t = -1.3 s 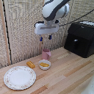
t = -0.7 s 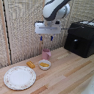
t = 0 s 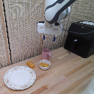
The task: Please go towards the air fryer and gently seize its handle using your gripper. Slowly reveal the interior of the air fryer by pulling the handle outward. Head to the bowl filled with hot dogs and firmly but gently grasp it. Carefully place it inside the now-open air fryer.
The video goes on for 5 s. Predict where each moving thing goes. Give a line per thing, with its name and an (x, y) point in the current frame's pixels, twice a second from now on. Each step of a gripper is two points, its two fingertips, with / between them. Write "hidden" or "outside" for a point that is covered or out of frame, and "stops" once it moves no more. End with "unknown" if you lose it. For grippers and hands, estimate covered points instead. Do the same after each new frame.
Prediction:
gripper: (53, 40)/(45, 39) (56, 40)/(48, 40) (59, 42)/(52, 40) (62, 42)/(56, 39) (67, 40)/(61, 37) (72, 40)/(66, 37) (77, 42)/(71, 39) (78, 43)/(73, 40) (78, 44)/(72, 42) (77, 45)/(72, 44) (77, 46)/(73, 45)

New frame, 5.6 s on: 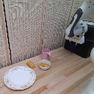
black air fryer drawer: (80, 44) (79, 44) (79, 44) (79, 44) (79, 44) (78, 45) (76, 45) (74, 46) (73, 48) (72, 49) (71, 50)
gripper: (76, 46)/(73, 45) (76, 46)/(73, 45) (75, 46)/(72, 46) (74, 46)/(71, 45) (74, 46)/(71, 46) (73, 47)/(70, 46) (69, 47)/(67, 46) (66, 47)/(64, 46) (66, 49)/(63, 48) (64, 51)/(61, 50) (63, 51)/(60, 50)

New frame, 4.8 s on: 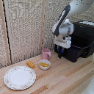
gripper: (63, 52)/(60, 51) (64, 49)/(59, 47) (65, 41)/(59, 40) (63, 38)/(56, 38) (63, 41)/(55, 40) (60, 43)/(51, 43) (55, 47)/(46, 47) (52, 52)/(44, 53) (53, 57)/(44, 58) (54, 60)/(46, 62) (57, 59)/(49, 61)

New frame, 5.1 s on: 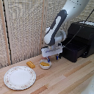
white bowl with hot dogs: (45, 64) (46, 64) (46, 64) (47, 63) (45, 62) (43, 56) (44, 45) (48, 36) (55, 31) (63, 30) (68, 34)
gripper: (57, 59)/(50, 61) (57, 62)/(50, 64) (57, 63)/(50, 65) (55, 63)/(52, 63) (52, 60)/(51, 60) (49, 55)/(48, 55) (49, 45)/(49, 45) (53, 36)/(53, 36) (61, 31)/(61, 31) (69, 32)/(69, 31) (74, 36)/(74, 36)

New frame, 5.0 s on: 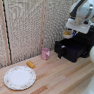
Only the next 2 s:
white bowl with hot dogs: (68, 34) (69, 39) (68, 42) (67, 45) (66, 47)
gripper: (74, 36)/(74, 36) (75, 40)/(75, 40) (74, 44)/(74, 44) (72, 47)/(72, 47) (72, 49)/(72, 49)

